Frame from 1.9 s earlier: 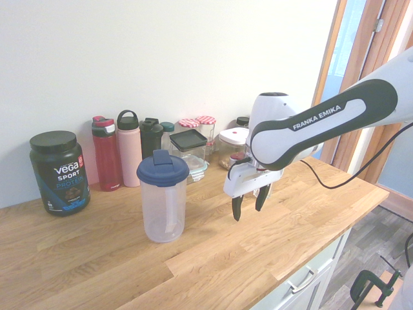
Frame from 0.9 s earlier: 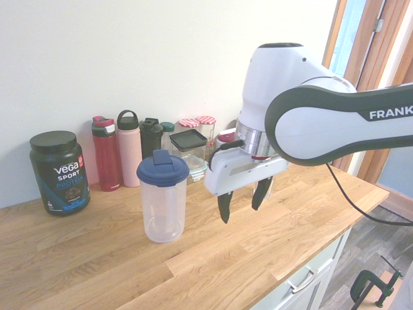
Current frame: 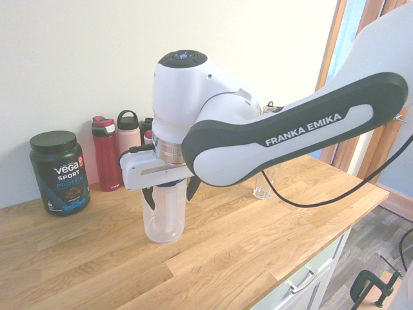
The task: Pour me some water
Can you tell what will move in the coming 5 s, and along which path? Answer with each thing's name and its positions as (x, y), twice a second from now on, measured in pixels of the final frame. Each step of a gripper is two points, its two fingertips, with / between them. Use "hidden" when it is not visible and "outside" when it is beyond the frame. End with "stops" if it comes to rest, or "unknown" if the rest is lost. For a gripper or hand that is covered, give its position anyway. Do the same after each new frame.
clear pitcher with blue lid: (163, 196) (163, 196) (162, 196) (164, 197) (202, 195) (253, 193) (298, 191) (329, 190) (338, 176) (322, 162) (316, 155)
Franka robot gripper: (154, 210)/(189, 200) (154, 212)/(180, 206) (160, 211)/(174, 207) (167, 211)/(178, 206) (216, 204)/(222, 200) (277, 197)/(277, 192) (322, 189)/(324, 190) (351, 184)/(355, 187) (357, 168)/(361, 170) (338, 151)/(342, 153) (330, 141)/(333, 143)

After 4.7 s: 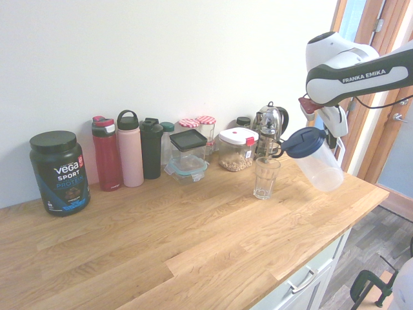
clear pitcher with blue lid: (315, 158) (316, 153) (318, 147) (326, 142) (321, 142) (308, 145) (306, 157) (301, 170) (267, 178) (212, 190) (175, 190)
Franka robot gripper: (330, 146)/(333, 149) (330, 138)/(334, 141) (332, 131)/(336, 134) (342, 128)/(346, 131) (339, 133)/(342, 133) (326, 144)/(327, 141) (322, 163)/(326, 160) (318, 176)/(322, 173) (285, 187)/(291, 183) (228, 203)/(237, 198) (187, 203)/(199, 196)

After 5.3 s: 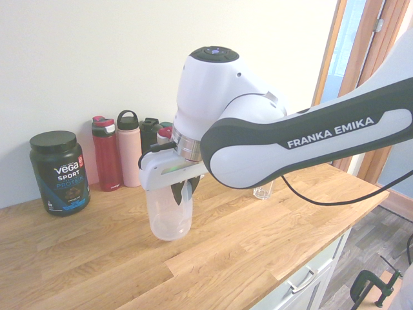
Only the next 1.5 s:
clear pitcher with blue lid: (168, 192) (159, 199) stops
Franka robot gripper: (179, 205)/(190, 198) (167, 211)/(178, 204) (166, 217)/(182, 208) (167, 222)/(187, 212)

